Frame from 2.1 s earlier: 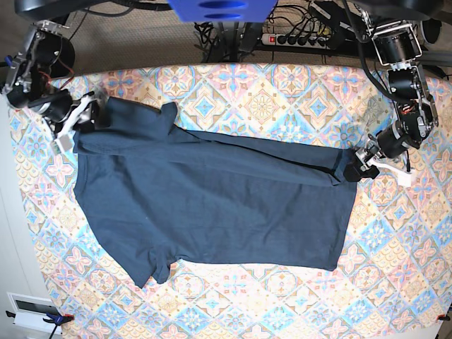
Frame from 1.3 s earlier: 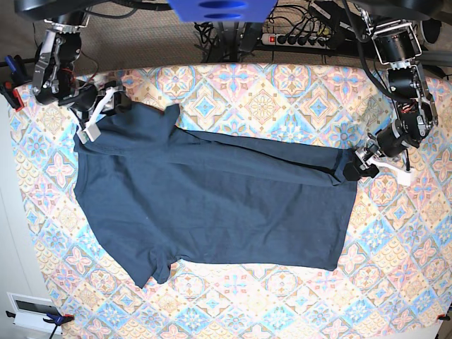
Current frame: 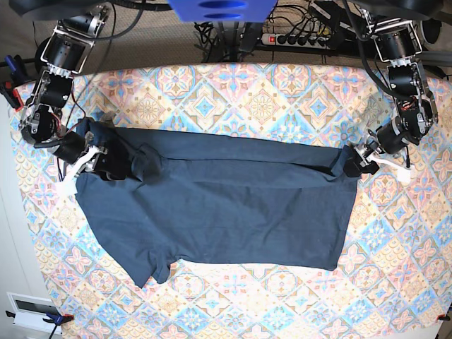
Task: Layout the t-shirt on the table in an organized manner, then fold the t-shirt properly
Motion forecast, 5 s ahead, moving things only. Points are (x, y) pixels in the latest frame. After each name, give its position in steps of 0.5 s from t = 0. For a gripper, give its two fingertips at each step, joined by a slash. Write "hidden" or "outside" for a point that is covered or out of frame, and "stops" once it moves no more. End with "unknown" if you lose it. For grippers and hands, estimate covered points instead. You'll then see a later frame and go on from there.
dark blue t-shirt: (209, 200) (209, 200) (209, 200) (209, 200) (209, 200) (212, 199) (216, 197) (218, 196) (220, 195) (225, 185) (234, 170)
robot's left gripper: (359, 162)/(346, 173) (366, 166)/(351, 174) (364, 159)/(349, 166) (358, 146)/(340, 153) (338, 155)/(322, 165) (338, 158)/(331, 163) (353, 156)/(352, 156) (352, 156)/(351, 157) (352, 151)/(351, 151) (365, 135)/(364, 136) (374, 111)/(374, 111)
robot's right gripper: (128, 167)/(121, 167) (122, 154)/(113, 157) (135, 162)/(125, 164) (139, 154)/(128, 157) (138, 150)/(128, 154) (137, 142)/(127, 146) (108, 118)/(94, 118) (108, 121)/(96, 119) (108, 131)/(103, 130) (103, 108)/(102, 108) (99, 92)/(99, 92)

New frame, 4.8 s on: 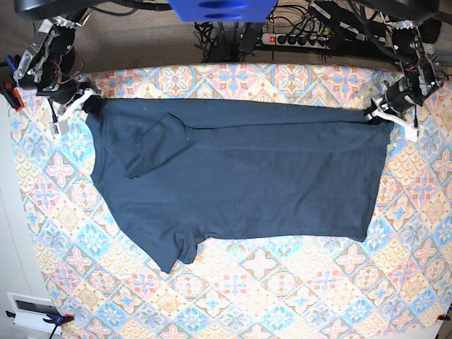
dark blue t-shirt: (230, 174) (239, 166) (239, 166) (239, 166) (239, 166) (239, 166) (239, 166) (239, 165) (239, 163) stops
robot's left gripper: (369, 120)/(368, 121) (374, 102)/(373, 102) (391, 98)/(375, 105) (419, 136)/(402, 144) (416, 186)/(400, 199) (396, 195)/(378, 207) (387, 200)/(370, 212) (362, 207)/(361, 207) (387, 197)/(386, 198) (389, 190)/(389, 191) (389, 189)/(388, 190)
robot's right gripper: (100, 101)/(100, 101) (98, 93)/(98, 93) (98, 95)/(98, 95) (94, 118)/(93, 118) (91, 144)/(86, 144) (88, 149)/(84, 150) (88, 148)/(84, 148) (88, 149)/(83, 149) (109, 180)/(98, 184) (145, 203)/(133, 208) (148, 219)/(137, 221)

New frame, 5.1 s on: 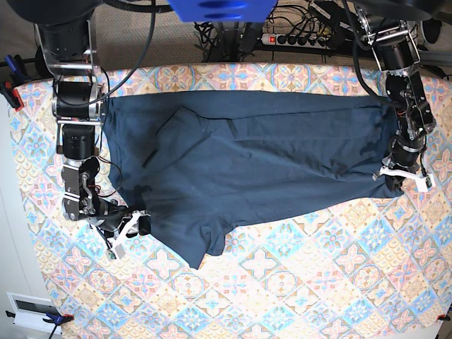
dark blue t-shirt: (238, 161) (238, 161) (238, 161) (240, 160) (245, 145) (246, 140) (245, 132) (242, 127) stops
robot's left gripper: (389, 189)/(388, 190) (389, 189)/(388, 190) (389, 189)/(388, 189) (389, 189)/(388, 190) (400, 183)/(399, 184) (404, 174)/(403, 174) (411, 165)/(410, 166) (405, 136)/(404, 136) (402, 120)/(385, 124) (426, 137)/(412, 149) (425, 137)/(411, 148)
robot's right gripper: (148, 221)/(137, 223) (143, 211)/(132, 213) (144, 207)/(143, 208) (144, 208)/(143, 209) (125, 184)/(124, 185) (130, 173)/(129, 174) (106, 160)/(106, 160) (109, 143)/(108, 143) (106, 144)/(95, 150) (128, 187)/(118, 195) (153, 180)/(144, 187)

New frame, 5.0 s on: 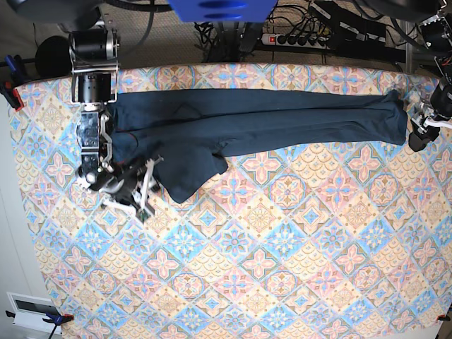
robot's left gripper: (425, 137)/(411, 148) (421, 136)/(406, 148) (421, 137)/(406, 148) (421, 137)/(406, 148) (421, 137)/(406, 148) (420, 137)/(406, 148) (420, 141)/(406, 152) (420, 141)/(406, 153) (420, 135)/(399, 140) (407, 116)/(387, 119) (384, 119)/(370, 118)
robot's right gripper: (153, 180)/(144, 187) (167, 172)/(154, 180) (176, 193)/(163, 202) (175, 173)/(162, 180) (184, 170)/(180, 173) (196, 170)/(195, 170) (163, 124)/(162, 125) (138, 114)/(138, 114) (128, 122)/(117, 130) (133, 130)/(122, 138) (132, 134)/(121, 142)

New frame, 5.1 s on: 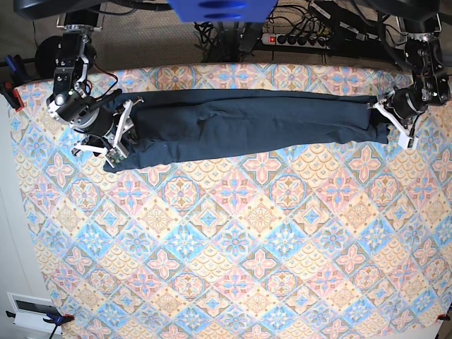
dark blue t-shirt: (240, 124) (273, 124) (271, 126) (261, 124) stops
robot's left gripper: (376, 119)/(368, 119) (426, 133)/(424, 133) (388, 138)/(385, 137) (344, 135)/(341, 134) (325, 133)/(320, 131) (352, 148)/(331, 141) (363, 133)/(342, 129) (334, 128)/(314, 124) stops
robot's right gripper: (132, 134)/(121, 142) (132, 134)/(120, 142) (134, 133)/(122, 141) (134, 132)/(123, 140) (134, 133)/(123, 141) (134, 133)/(122, 141) (133, 125)/(122, 133) (166, 124)/(156, 131) (180, 117)/(158, 130) (179, 118)/(158, 126) (195, 114)/(176, 122)

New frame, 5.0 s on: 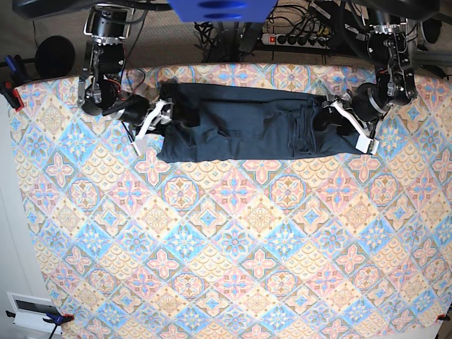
dark blue t-shirt: (261, 124) (263, 124) (267, 128) (238, 140) (209, 153) (239, 156) (250, 158) (260, 154) (263, 155) (266, 154) (266, 154)
robot's left gripper: (337, 130)/(317, 126) (337, 130)/(317, 126) (349, 140)/(329, 136) (367, 143)/(349, 143) (374, 137)/(356, 137) (359, 137)/(339, 135) (323, 135)/(322, 135) (297, 139)/(296, 139) (297, 144)/(296, 144) (299, 141)/(299, 141) (323, 135)/(322, 135)
robot's right gripper: (197, 114)/(178, 122) (209, 110)/(191, 118) (203, 126)/(201, 127) (151, 150)/(149, 150) (126, 163)/(123, 164) (205, 170)/(202, 173) (248, 172)/(246, 175) (248, 166)/(246, 169) (270, 143)/(269, 147) (280, 139)/(278, 151) (275, 146)/(273, 153)

